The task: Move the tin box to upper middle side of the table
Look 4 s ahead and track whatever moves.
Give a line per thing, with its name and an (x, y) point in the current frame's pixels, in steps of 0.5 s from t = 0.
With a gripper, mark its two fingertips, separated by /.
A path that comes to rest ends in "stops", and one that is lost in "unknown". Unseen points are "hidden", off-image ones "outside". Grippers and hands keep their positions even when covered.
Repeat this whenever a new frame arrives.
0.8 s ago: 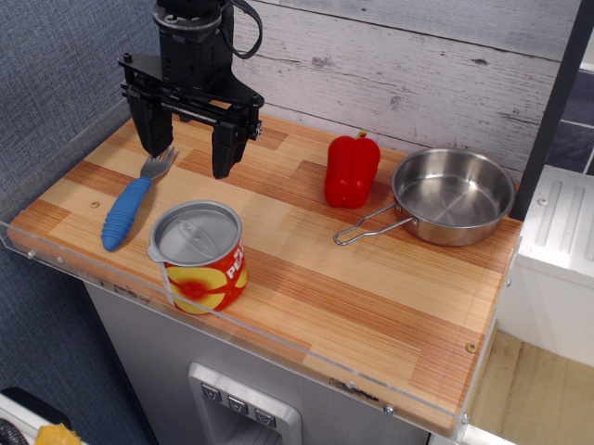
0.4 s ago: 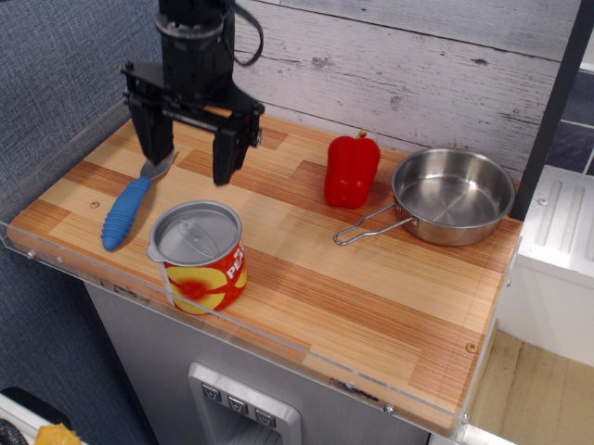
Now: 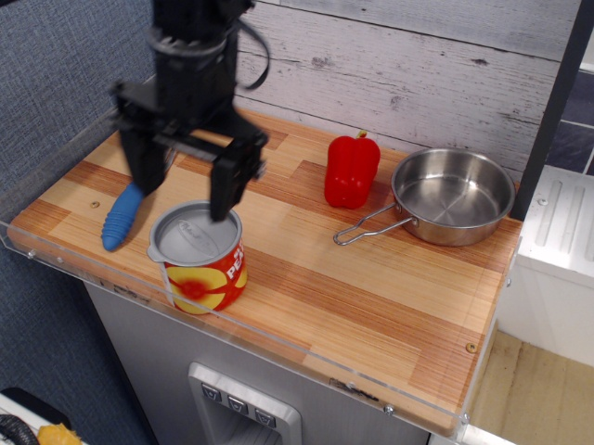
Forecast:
red and yellow tin can: (199, 257) (199, 257) (199, 255) (200, 242) (205, 199) (232, 165) (250, 148) (258, 148) (260, 148)
black robot gripper: (149, 193)/(218, 220) (141, 257)/(210, 285) (131, 292)/(199, 318) (125, 275)/(191, 296) (152, 236)/(213, 251) (184, 200)/(240, 213) (202, 181)/(255, 196) (195, 198)/(254, 217) (237, 210)/(303, 239)

